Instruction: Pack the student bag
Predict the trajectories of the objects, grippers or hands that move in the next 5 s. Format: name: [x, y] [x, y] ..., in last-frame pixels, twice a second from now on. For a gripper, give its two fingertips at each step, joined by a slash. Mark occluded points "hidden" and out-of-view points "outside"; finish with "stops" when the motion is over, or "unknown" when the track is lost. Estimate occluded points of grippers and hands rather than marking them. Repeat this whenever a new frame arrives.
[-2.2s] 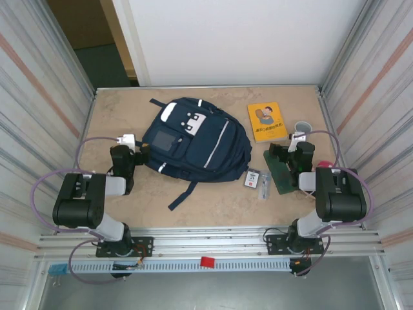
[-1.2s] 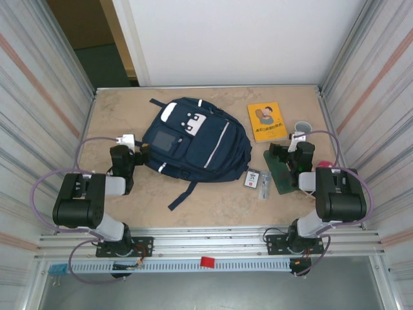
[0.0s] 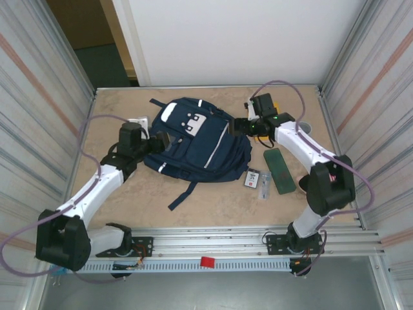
navy blue backpack: [197, 141] [195, 142] [193, 146] [192, 149] [191, 150] [191, 151] [191, 151] [191, 150] [189, 147] [183, 144] [181, 147]
robot's left gripper: [154, 137]/[167, 136] [166, 152]/[177, 150] [160, 136]/[169, 133] [175, 145]/[184, 142] [172, 143]/[183, 141] [185, 131]/[194, 143] [200, 156]/[201, 173] [203, 159]/[203, 178] [198, 158]/[198, 159] [185, 140]/[186, 141] [181, 138]/[181, 139]
robot's right gripper: [233, 127]/[251, 128] [226, 154]/[237, 155] [200, 175]/[214, 176] [219, 144]/[231, 147] [203, 169]/[214, 171] [227, 144]/[238, 148] [231, 156]/[242, 160] [230, 155]/[241, 158] [233, 151]/[243, 154] [231, 151]/[242, 149] [220, 156]/[227, 151]

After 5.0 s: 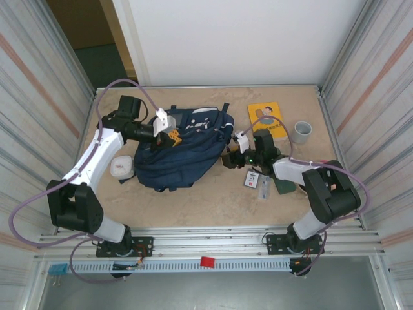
robot's left gripper: [181, 138]/[181, 139] [179, 136]/[180, 137] [178, 132]/[178, 133] [178, 132]/[179, 132] [179, 129]/[179, 130] [180, 128]/[180, 129] [183, 133]/[183, 133] [180, 133]/[181, 134] [180, 135]/[181, 136] [179, 134]/[179, 134] [183, 128]/[183, 129]
robot's right gripper: [221, 157]/[228, 152] [221, 151]/[222, 151] [221, 153]/[222, 152] [218, 153]/[220, 150] [222, 150]/[222, 149] [218, 155]/[219, 155] [215, 150]/[217, 147] [222, 149]/[228, 145] [216, 151]/[220, 146] [216, 149]/[217, 148] [214, 151]/[214, 151]

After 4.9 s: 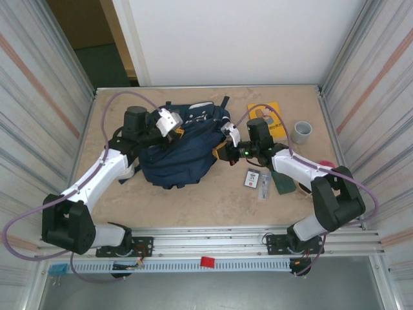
robot's left gripper: [183, 129]/[183, 130] [183, 126]/[184, 127] [187, 124]/[188, 124] [191, 123]/[192, 124] [196, 132]/[197, 133] [198, 134]/[199, 136] [182, 146]/[191, 150] [179, 169]/[189, 169] [179, 167]/[189, 167] [182, 165]/[190, 165] [186, 164]/[187, 164]
robot's right gripper: [213, 151]/[213, 151] [206, 154]/[206, 154] [206, 152]/[206, 152] [194, 159]/[194, 159] [204, 156]/[214, 162] [203, 148]/[203, 148] [196, 143]/[196, 143] [191, 141]/[191, 141] stops

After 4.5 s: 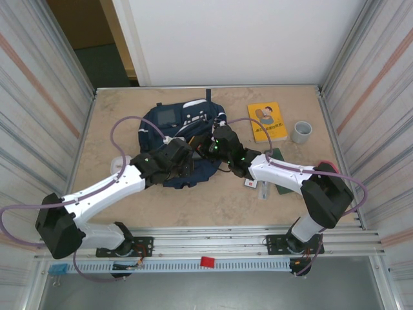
navy blue backpack: [184, 142] [184, 142] [185, 141] [189, 141] [189, 140] [192, 137] [205, 147] [202, 151] [195, 146] [188, 142] [185, 141]
robot's left gripper: [182, 165]/[190, 165] [186, 164]/[187, 164] [188, 164]/[188, 164] [180, 165]/[181, 166] [185, 164]/[186, 164] [177, 158]/[177, 158] [166, 150]/[166, 150] [159, 147]/[160, 147] [148, 136]/[160, 134] [148, 138]/[159, 136] [149, 141]/[160, 138]
robot's right gripper: [190, 141]/[190, 142] [189, 143]/[190, 143] [196, 143]/[197, 143] [205, 141]/[205, 141] [195, 144]/[199, 148] [205, 133]/[206, 134] [212, 118]/[213, 118] [210, 122]/[211, 122] [197, 123]/[197, 123] [193, 136]/[193, 136] [180, 159]/[180, 160]

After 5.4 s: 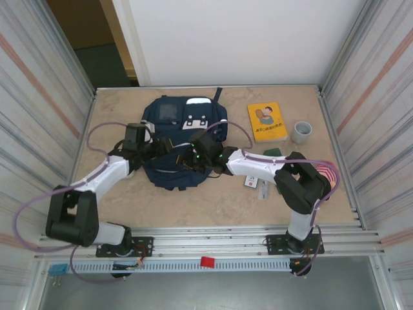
robot's left gripper: [163, 148]/[171, 144] [164, 156]/[172, 152] [161, 158]/[169, 154] [158, 162]/[167, 159] [184, 127]/[193, 125] [192, 125]/[202, 124] [193, 127]/[202, 126] [202, 125]/[211, 124] stops
robot's right gripper: [178, 162]/[180, 163] [188, 159]/[199, 164] [200, 143]/[210, 146] [192, 160]/[202, 162] [243, 119]/[255, 122] [254, 127]/[265, 129] [246, 136]/[257, 138] [253, 125]/[266, 130] [269, 115]/[284, 121] [272, 107]/[288, 113] [265, 116]/[280, 122]

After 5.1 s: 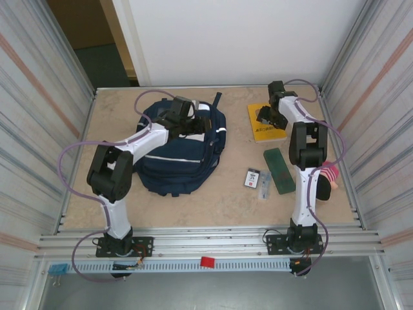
yellow book: [267, 122] [264, 125] [261, 128] [258, 130] [257, 130] [257, 131] [257, 132] [257, 132] [256, 133] [253, 133] [249, 121]
robot's left gripper: [201, 125]/[210, 124] [199, 128]/[208, 126] [214, 121]/[222, 120] [232, 130]/[240, 130] [235, 129]/[244, 131] [238, 135]/[245, 135] [238, 136]/[244, 134] [239, 135]/[244, 132] [239, 132]/[244, 129] [242, 134]/[246, 132] [237, 132]/[239, 132]
robot's right gripper: [263, 119]/[278, 125] [256, 124]/[270, 130] [256, 128]/[270, 135] [260, 131]/[272, 139] [262, 138]/[269, 143] [263, 141]/[268, 144] [263, 142]/[267, 144] [263, 142]/[267, 144] [260, 145]/[264, 148] [254, 148]/[257, 150] [253, 132]/[262, 139]

